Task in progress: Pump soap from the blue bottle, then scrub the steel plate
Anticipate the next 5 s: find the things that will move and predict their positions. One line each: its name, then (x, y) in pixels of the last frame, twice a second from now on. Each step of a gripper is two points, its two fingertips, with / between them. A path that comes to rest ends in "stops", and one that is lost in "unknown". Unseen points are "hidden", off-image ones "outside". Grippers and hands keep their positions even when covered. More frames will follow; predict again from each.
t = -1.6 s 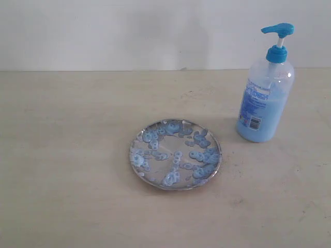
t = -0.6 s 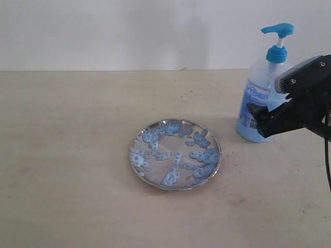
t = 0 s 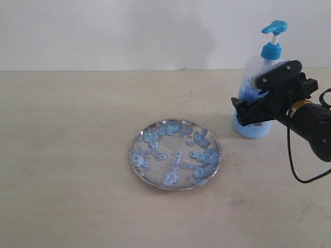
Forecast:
blue soap pump bottle: (260, 86) (251, 84) (242, 83) (231, 84) stops
left gripper: outside outside outside outside outside outside (78, 36)/(74, 25) (168, 28)/(169, 14) (224, 35)/(225, 17) (229, 42)/(227, 23) (231, 40)/(230, 23)
right gripper: (232, 99)/(258, 90) (225, 98)/(250, 89) (218, 97)/(243, 88) (209, 103)/(235, 90) (209, 106)/(234, 91) (209, 106)/(234, 92) stops

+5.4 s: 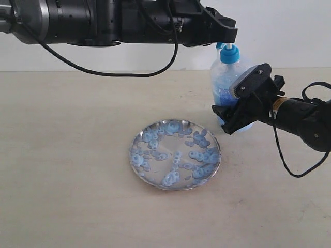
left gripper: (236, 36)/(235, 23) (235, 37)/(234, 26) (233, 39)/(230, 25) outside (137, 61)/(154, 21) outside outside outside outside outside outside
right gripper: (212, 107)/(237, 92) (212, 107)/(237, 92) (212, 107)/(236, 92) (210, 106)/(237, 94) (209, 100)/(237, 92) (205, 79)/(231, 78) outside (326, 162)/(330, 166) (318, 192)/(328, 239) outside outside

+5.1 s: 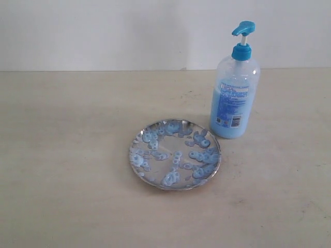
left gripper: outside (167, 205)/(179, 178) (184, 171)/(192, 154) (200, 137)/(206, 129) (179, 145)/(184, 141) (167, 134)/(173, 131) (170, 139)/(177, 131) (170, 157)/(180, 141) (131, 85)/(128, 61) outside outside

